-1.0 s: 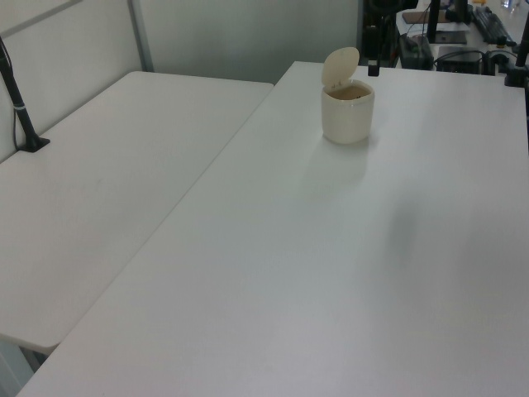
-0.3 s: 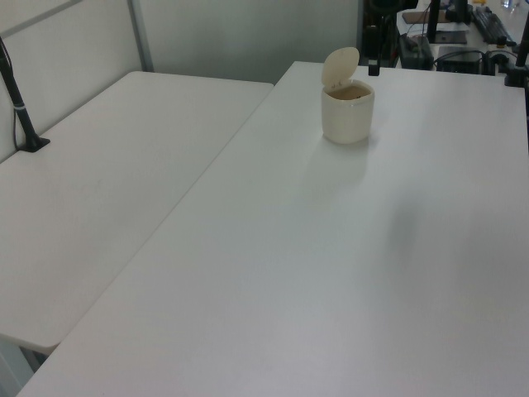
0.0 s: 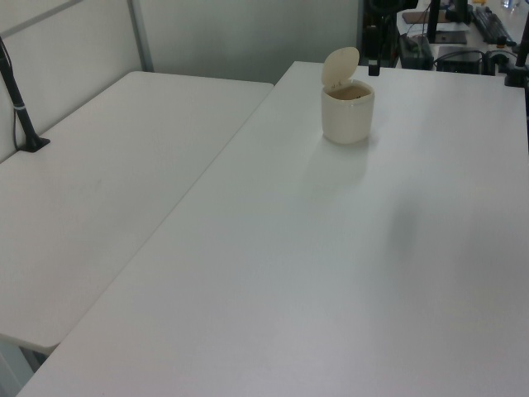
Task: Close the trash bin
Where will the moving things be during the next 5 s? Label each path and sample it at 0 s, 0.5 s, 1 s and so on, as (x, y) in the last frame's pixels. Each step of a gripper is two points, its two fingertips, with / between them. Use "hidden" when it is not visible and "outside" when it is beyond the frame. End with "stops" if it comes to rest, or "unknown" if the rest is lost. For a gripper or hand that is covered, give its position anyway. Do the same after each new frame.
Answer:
small cream trash bin lid: (341, 67) (341, 67) (341, 67) (341, 67) (341, 67) (341, 67) (341, 67) (342, 69) (348, 83) (350, 90) (349, 89)
gripper: (385, 60)/(375, 75) (384, 63)/(376, 75) (380, 73)/(380, 73) (383, 66)/(383, 66) (371, 47)/(371, 47) (354, 38)/(353, 38) (344, 35)/(344, 35) (339, 50)/(339, 50) (352, 83)/(352, 83) (356, 97)/(355, 97) (356, 86)/(356, 87)

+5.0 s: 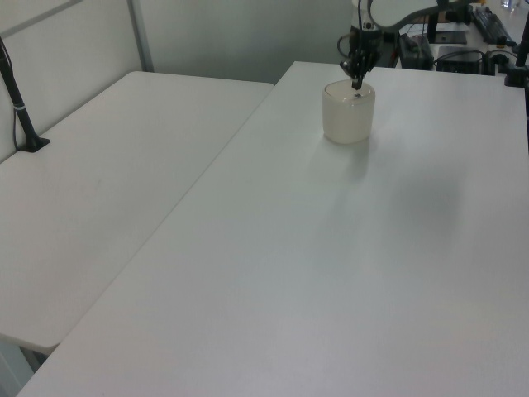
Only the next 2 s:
gripper: (356, 89)/(356, 89) (357, 69)/(357, 69) (377, 65)/(376, 66) (383, 63)/(375, 73) (385, 56)/(373, 74)

